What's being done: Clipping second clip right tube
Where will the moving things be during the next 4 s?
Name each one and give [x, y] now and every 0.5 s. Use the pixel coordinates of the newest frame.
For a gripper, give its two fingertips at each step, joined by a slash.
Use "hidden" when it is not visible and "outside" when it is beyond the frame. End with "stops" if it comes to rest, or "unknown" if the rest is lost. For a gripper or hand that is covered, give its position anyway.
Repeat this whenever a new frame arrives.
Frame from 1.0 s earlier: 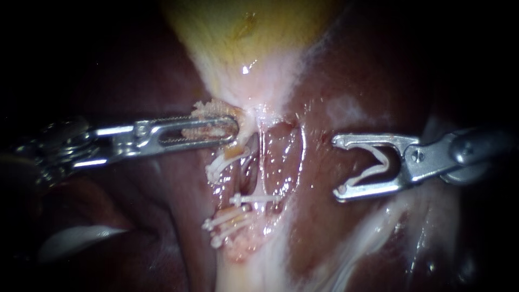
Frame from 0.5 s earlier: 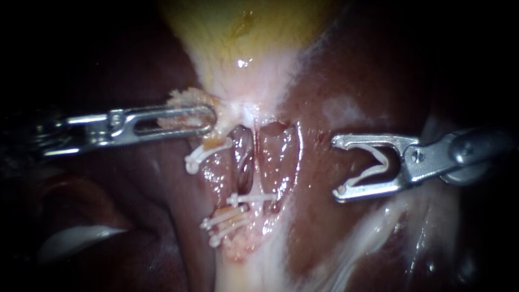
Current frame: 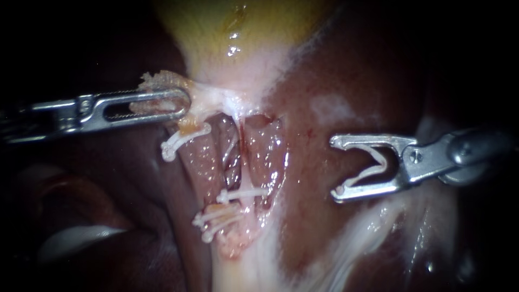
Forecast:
white surgical clip: [361, 167] [325, 171] [282, 169] [261, 173] [249, 182] [247, 185] [239, 203] stops
right gripper: [331, 141]/[332, 195] [298, 146]/[295, 197] [260, 149]/[251, 192] [244, 154]/[232, 194] [229, 163]/[223, 203] [227, 166]/[222, 207] [216, 186]/[213, 227] [213, 194]/[211, 224] [213, 198]/[211, 214]

